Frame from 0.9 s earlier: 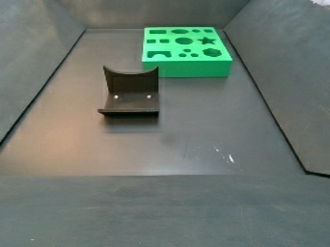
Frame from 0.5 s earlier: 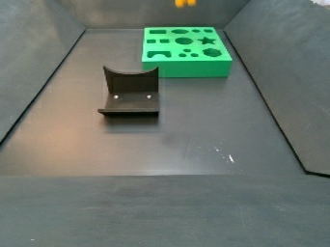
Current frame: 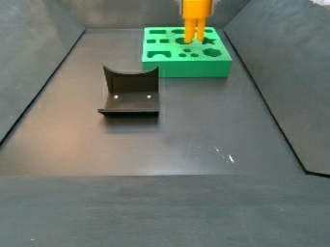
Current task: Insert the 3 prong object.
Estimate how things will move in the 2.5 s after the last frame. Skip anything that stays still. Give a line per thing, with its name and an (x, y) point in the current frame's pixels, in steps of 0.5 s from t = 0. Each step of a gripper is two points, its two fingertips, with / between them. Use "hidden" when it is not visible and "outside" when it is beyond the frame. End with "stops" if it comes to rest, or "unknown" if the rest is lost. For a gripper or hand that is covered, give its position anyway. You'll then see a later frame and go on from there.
orange three-prong peg: (196, 17) (192, 28) (191, 29) (190, 30) (193, 34) (188, 41)
robot gripper: (181, 14)/(212, 15) (177, 27)/(208, 28) (177, 30)/(207, 32) (175, 30)/(205, 34) (178, 35)/(208, 38) (174, 45)/(203, 49)

